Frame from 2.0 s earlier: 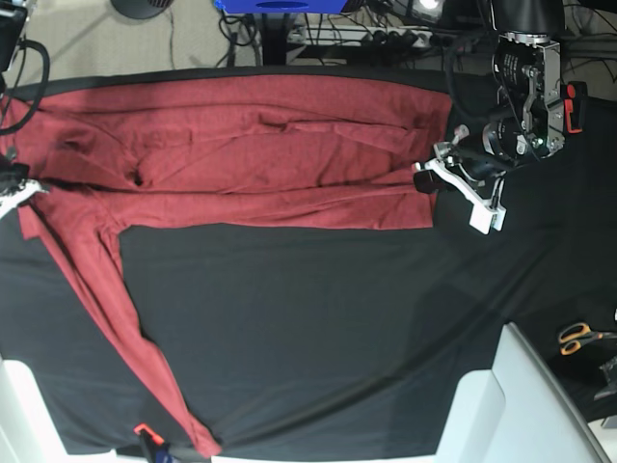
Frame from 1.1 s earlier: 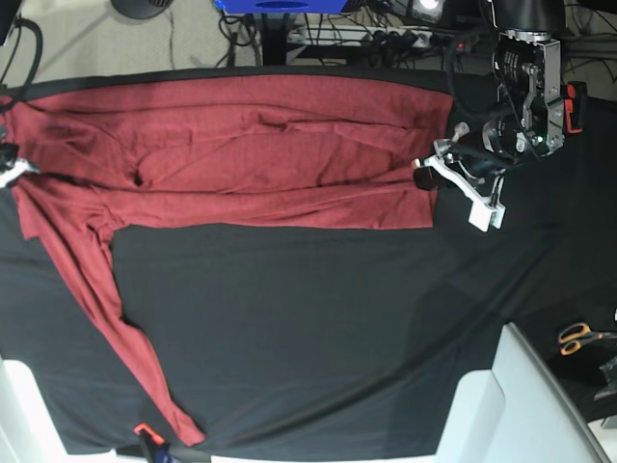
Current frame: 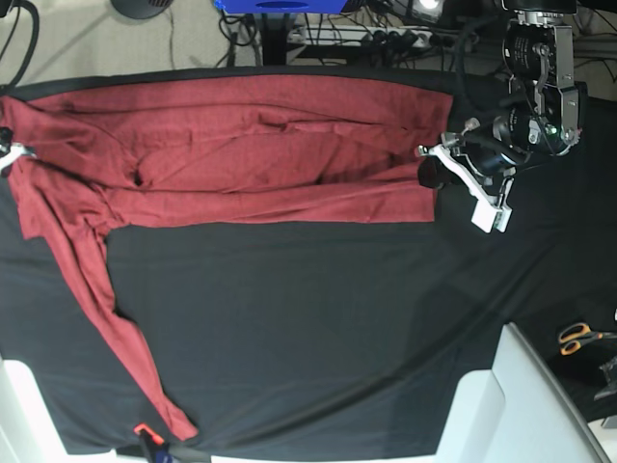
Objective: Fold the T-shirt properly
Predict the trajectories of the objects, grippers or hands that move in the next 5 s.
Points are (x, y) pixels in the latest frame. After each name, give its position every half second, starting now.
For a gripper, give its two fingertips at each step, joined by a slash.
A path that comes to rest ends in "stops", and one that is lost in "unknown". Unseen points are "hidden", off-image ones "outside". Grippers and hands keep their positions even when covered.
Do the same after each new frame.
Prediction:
robot's left gripper: (426, 183)/(424, 183) (424, 182)/(422, 182) (425, 182)/(423, 182) (425, 176)/(423, 176) (425, 177)/(424, 177) (426, 180)/(424, 180) (423, 182)/(421, 182) (423, 168)/(421, 167) (422, 166)/(420, 166) (423, 165)/(422, 165) (416, 149)/(414, 148)
robot's right gripper: (6, 178)/(6, 178) (34, 193)/(12, 189) (38, 202)/(17, 197) (40, 195)/(34, 193) (31, 204)/(30, 204) (26, 189)/(25, 189) (12, 170)/(12, 170) (26, 158)/(25, 158) (26, 156)/(25, 156) (26, 152)/(26, 152) (31, 143)/(31, 143)

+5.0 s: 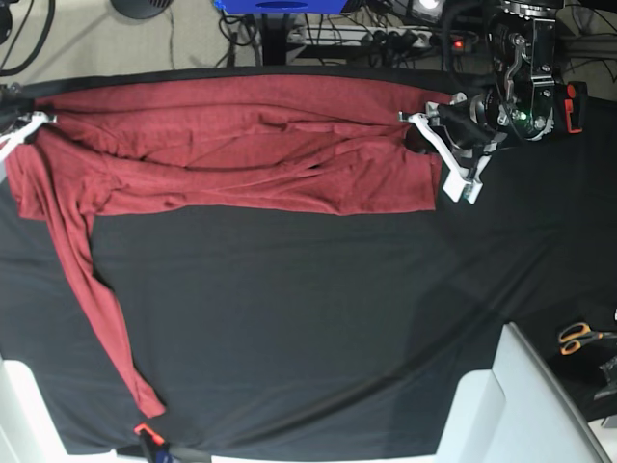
robot's left gripper: (416, 149)/(414, 148) (420, 150)/(418, 149) (420, 150)/(418, 150) (420, 150)/(418, 150) (420, 156)/(418, 156) (421, 159)/(419, 159) (421, 159)/(419, 159) (420, 159)/(419, 159) (421, 160)/(419, 160) (441, 179)/(400, 172) (502, 202)/(457, 201)
robot's right gripper: (31, 143)/(31, 143) (34, 139)/(33, 138) (9, 168)/outside (40, 208)/(40, 208) (23, 217)/(23, 217) (32, 224)/(31, 224) (19, 216)/(18, 216) (6, 258)/(1, 256) (86, 292)/(59, 291) (87, 276)/(49, 271) (73, 276)/(66, 275)

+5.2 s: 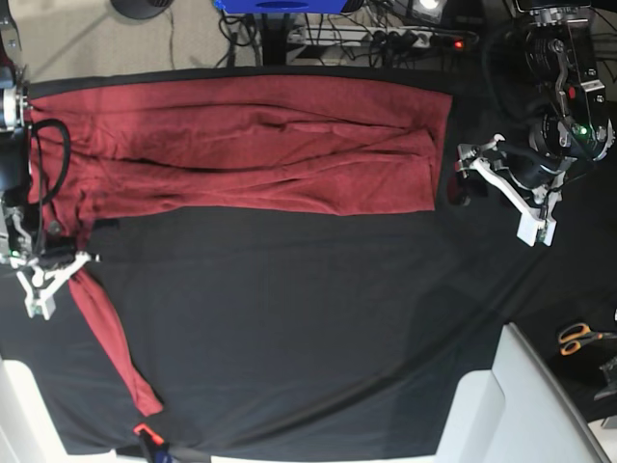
red long-sleeved T-shirt: (210, 159) (212, 156) (213, 153) (214, 151) (214, 151) (214, 151) (214, 151) (215, 150) (218, 147) stops
robot's left gripper: (501, 203)/(456, 201) (501, 202)/(456, 200) (501, 202)/(456, 201) (499, 193)/(455, 193) (500, 192)/(456, 191) (498, 184)/(454, 183) (498, 185)/(454, 184) (498, 185)/(454, 184) (504, 188)/(459, 187) (590, 145)/(548, 135) (591, 123)/(549, 112)
robot's right gripper: (74, 275)/(72, 274) (86, 253)/(85, 253) (118, 198)/(116, 198) (139, 173)/(130, 174) (127, 264)/(103, 264) (115, 285)/(96, 278) (124, 277)/(116, 274) (121, 282)/(120, 282) (207, 213)/(206, 214) (282, 170)/(280, 171) (276, 139)/(272, 140)

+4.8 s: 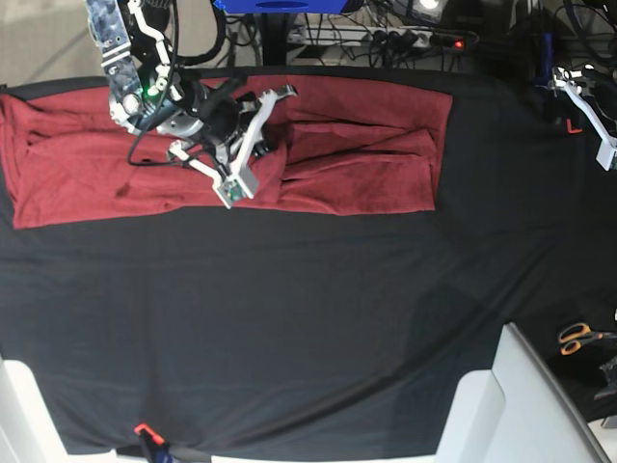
robot's left gripper: (593, 131)/(551, 120) (586, 122)/(544, 111) (476, 135)/(435, 129) (507, 142)/(470, 136) (589, 100)/(552, 99) (583, 97)/(547, 97) (583, 98)/(546, 98) (560, 102)/(521, 97) (551, 116)/(511, 111) (487, 144)/(447, 139) (442, 160)/(405, 156)
robot's right gripper: (276, 152)/(274, 153) (308, 131)/(288, 143) (196, 143)/(176, 148) (233, 160)/(212, 168) (280, 198)/(260, 205) (269, 207)/(250, 213) (277, 200)/(276, 200) (318, 160)/(316, 161) (352, 146)/(316, 171) (229, 164)/(186, 178) (208, 152)/(167, 166)

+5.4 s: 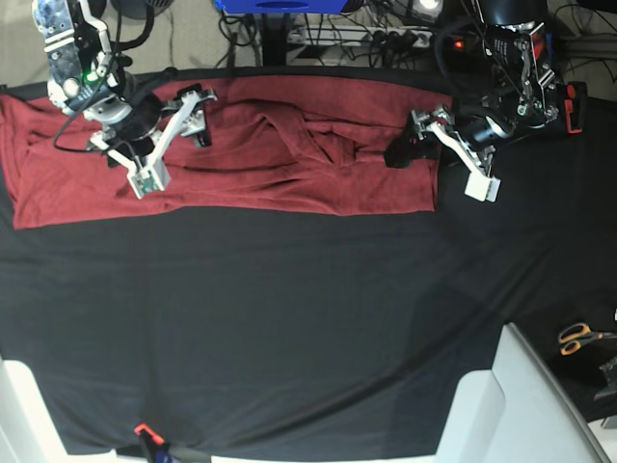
red long-sleeved T-shirt: (219, 147) (222, 147) (280, 151) (255, 150) (236, 150) (228, 150) (224, 150) (220, 150) stops
robot's left gripper: (426, 161)/(393, 159) (418, 154)/(414, 154) (490, 171)/(487, 170) (433, 165)/(429, 163) (355, 173)/(350, 172) (307, 178)/(303, 177) (277, 171)/(273, 169) (273, 174)/(269, 172) (251, 172)/(247, 170) (259, 183)/(227, 166) (233, 175)/(202, 155)
robot's right gripper: (207, 150)/(166, 164) (204, 143)/(164, 156) (206, 144)/(165, 157) (205, 145)/(164, 159) (160, 163)/(120, 171) (156, 161)/(115, 168) (155, 157)/(115, 164) (154, 152)/(115, 158) (154, 154)/(115, 160) (154, 161)/(114, 167) (118, 176)/(80, 176)

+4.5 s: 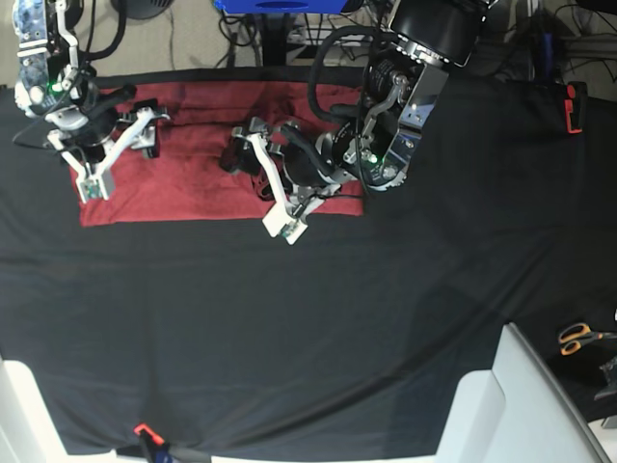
robot's left gripper: (259, 183)/(227, 166) (233, 175)/(202, 155) (213, 174)/(185, 148) (235, 238)/(215, 224) (502, 175)/(501, 175) (565, 141)/(565, 141) (561, 139)/(561, 139) (562, 140)/(561, 140) (554, 130)/(553, 130) stops
robot's right gripper: (154, 161)/(114, 167) (118, 176)/(80, 176) (113, 181)/(75, 180) (116, 183)/(77, 182) (229, 192)/(229, 192) (327, 161)/(327, 161) (301, 153)/(300, 153) (247, 145)/(247, 144) (207, 133)/(206, 133) (263, 166)/(262, 166) (240, 182)/(240, 181)

